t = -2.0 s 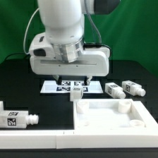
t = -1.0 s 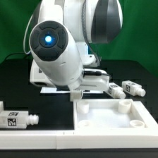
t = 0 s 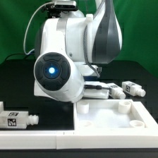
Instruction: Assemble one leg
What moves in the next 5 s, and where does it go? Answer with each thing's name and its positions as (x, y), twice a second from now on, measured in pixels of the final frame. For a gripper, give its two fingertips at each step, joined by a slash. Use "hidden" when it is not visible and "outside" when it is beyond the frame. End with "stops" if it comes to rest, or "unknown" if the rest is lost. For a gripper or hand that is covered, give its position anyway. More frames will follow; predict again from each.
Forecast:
white table leg with marker tags: hidden (91, 77) (99, 75) (112, 74) (128, 76) (135, 84) (136, 91) (136, 95) (137, 101) (138, 104) (137, 108)
gripper: (68, 94)/(83, 95) (82, 81)/(91, 81) (90, 77)/(100, 77) (112, 70)/(124, 69) (120, 72)/(132, 70) (131, 80)/(144, 79) (129, 84)/(142, 83) (129, 89)/(142, 88) (130, 96)/(142, 95) (133, 98)/(145, 98) (131, 103)/(143, 102)

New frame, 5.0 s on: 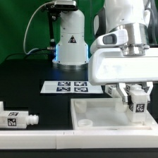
white table leg with marker tags: (137, 108) (137, 109) (138, 109) (138, 110) (138, 110) (138, 111) (138, 111) (139, 112) stops
gripper: (131, 103)/(143, 102) (131, 104)/(143, 104) (123, 100)/(151, 99) (125, 103)/(154, 101) (132, 103)/(146, 102) (130, 103)/(144, 105) (131, 102)/(138, 106) (126, 100)/(149, 105) (122, 103)/(153, 105) (128, 106)/(157, 104) (132, 105)/(146, 106)

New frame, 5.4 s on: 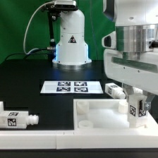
white table leg with marker tags: (138, 112) (138, 112) (139, 112) (140, 112) (141, 112) (139, 112) stops
gripper: (133, 104)/(143, 108) (132, 103)/(147, 108) (123, 103)/(154, 107) (133, 107)/outside (137, 106)/(153, 107) (132, 106)/(146, 109) (129, 106)/(136, 110) (129, 104)/(144, 110) (127, 104)/(157, 108) (127, 108)/(156, 106) (124, 110)/(147, 105)

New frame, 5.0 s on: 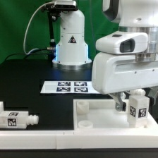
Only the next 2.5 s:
gripper: (124, 110)/(147, 105) (130, 109)/(143, 107) (132, 108)/(146, 109) (134, 106)/(146, 110) (135, 106)/(144, 110) (141, 107)/(141, 111)

